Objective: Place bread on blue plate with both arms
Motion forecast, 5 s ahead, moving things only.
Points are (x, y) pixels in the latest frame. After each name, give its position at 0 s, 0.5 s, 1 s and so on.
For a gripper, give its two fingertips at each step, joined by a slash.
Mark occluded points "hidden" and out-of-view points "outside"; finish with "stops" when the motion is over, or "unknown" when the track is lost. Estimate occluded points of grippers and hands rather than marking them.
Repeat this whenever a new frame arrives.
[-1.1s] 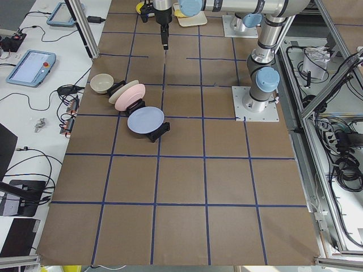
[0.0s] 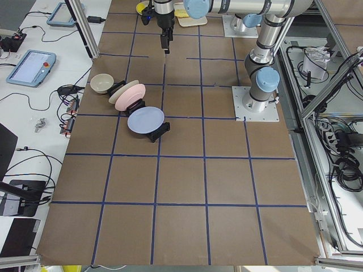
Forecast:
yellow bread: (184, 13) (184, 13) (184, 13) (184, 13) (184, 13) (185, 10) (185, 6) (185, 2) (183, 2) (179, 5) (178, 7)
left gripper: (167, 54)/(166, 50) (148, 97)/(149, 94) (131, 133)/(136, 130) (131, 140)/(135, 137) (133, 141)/(137, 137) (134, 136)/(137, 133) (136, 129)/(138, 127) (150, 102)/(152, 101) (155, 84)/(157, 83) (156, 70)/(157, 69) (156, 62)/(157, 61)
right gripper: outside outside (183, 7)/(183, 4) (182, 12)/(182, 8) (182, 16)/(181, 12) (183, 13)/(183, 9) (185, 11)/(184, 7) (183, 5)/(183, 2) (181, 6)/(181, 2) (178, 10)/(178, 6) (172, 20)/(172, 16)

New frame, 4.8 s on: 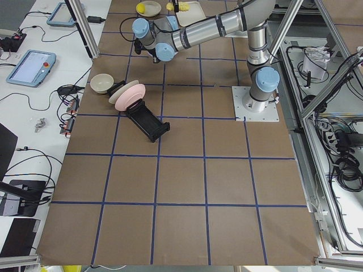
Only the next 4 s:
yellow bread: (178, 7) hidden hidden hidden hidden (161, 50) stops
left gripper: (156, 62)/(157, 61) (155, 63)/(156, 61) (154, 64)/(156, 60) (154, 65)/(155, 61) (156, 62)/(156, 57) (158, 58)/(157, 54) (160, 51)/(160, 48) (169, 49)/(168, 45) (171, 48)/(171, 45)
right gripper: (176, 12)/(176, 8) (166, 30)/(166, 27) (159, 44)/(159, 41) (160, 52)/(160, 48) outside outside outside outside outside

